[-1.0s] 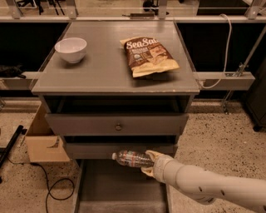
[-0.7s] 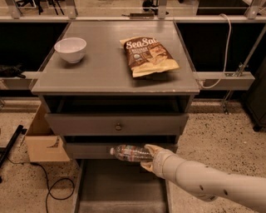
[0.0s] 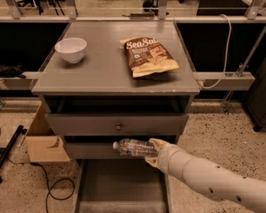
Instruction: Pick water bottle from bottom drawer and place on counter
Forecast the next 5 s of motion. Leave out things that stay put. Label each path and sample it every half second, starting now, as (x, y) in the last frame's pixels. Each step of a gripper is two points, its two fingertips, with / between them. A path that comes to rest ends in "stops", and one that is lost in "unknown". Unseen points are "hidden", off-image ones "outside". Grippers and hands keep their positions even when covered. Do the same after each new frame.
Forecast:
clear plastic water bottle: (136, 148) (132, 141) (128, 134) (126, 124) (125, 118) (118, 107) (116, 103) (113, 92) (111, 93) (104, 84) (97, 76)
robot gripper: (150, 140)/(145, 158) (145, 132)/(142, 151) (141, 124)/(139, 144) (141, 113)/(139, 135) (140, 106)/(138, 128) (132, 93)/(131, 116) (129, 88)/(129, 111) (125, 76)/(126, 100) (123, 76)/(124, 100) (114, 66)/(118, 91) (106, 57)/(112, 82)

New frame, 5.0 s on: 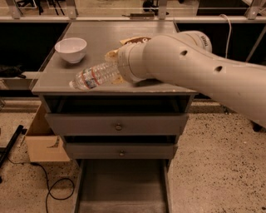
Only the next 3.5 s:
clear plastic water bottle: (97, 76) (96, 68) (95, 60) (96, 55) (99, 55) (99, 55) (98, 55) (101, 61)
robot gripper: (106, 57)/(112, 82) (104, 49)/(111, 73) (103, 42)/(110, 64) (104, 37)/(110, 58) (107, 38)/(113, 59) (107, 38)/(113, 59) (106, 37)/(113, 59) (105, 23)/(118, 70)

